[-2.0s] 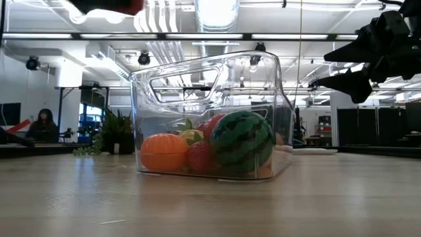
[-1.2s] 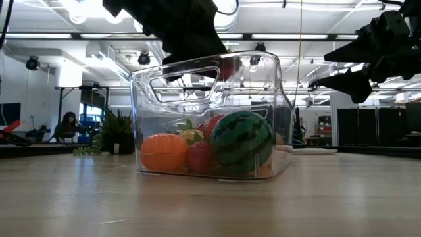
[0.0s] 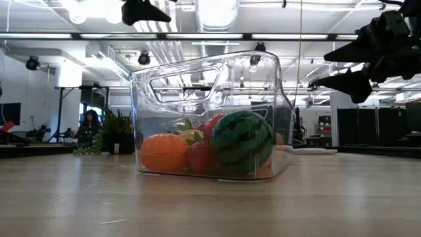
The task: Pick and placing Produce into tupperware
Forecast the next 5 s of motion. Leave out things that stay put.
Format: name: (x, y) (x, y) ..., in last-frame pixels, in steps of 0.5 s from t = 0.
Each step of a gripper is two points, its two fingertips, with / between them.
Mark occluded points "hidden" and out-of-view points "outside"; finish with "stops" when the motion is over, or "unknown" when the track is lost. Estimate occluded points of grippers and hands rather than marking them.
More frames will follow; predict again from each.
robot's left gripper: (170, 17)/outside (141, 33)/(143, 13) (117, 19)/outside (106, 23)/outside (106, 48)/(88, 23) (111, 83)/(102, 64) (113, 96)/(108, 81) (112, 103)/(108, 89) (112, 106)/(107, 93) stops

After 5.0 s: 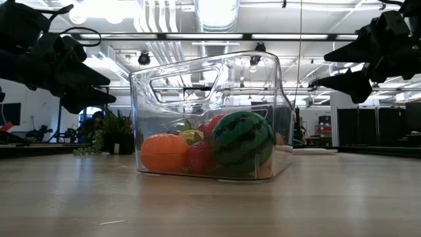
robot's left gripper: (112, 106)/(107, 93) (114, 100)/(113, 85) (117, 54)/(110, 36) (114, 62)/(109, 45) (114, 73)/(109, 66) (115, 90)/(111, 83) (116, 79)/(111, 70) (116, 82)/(112, 74) stops

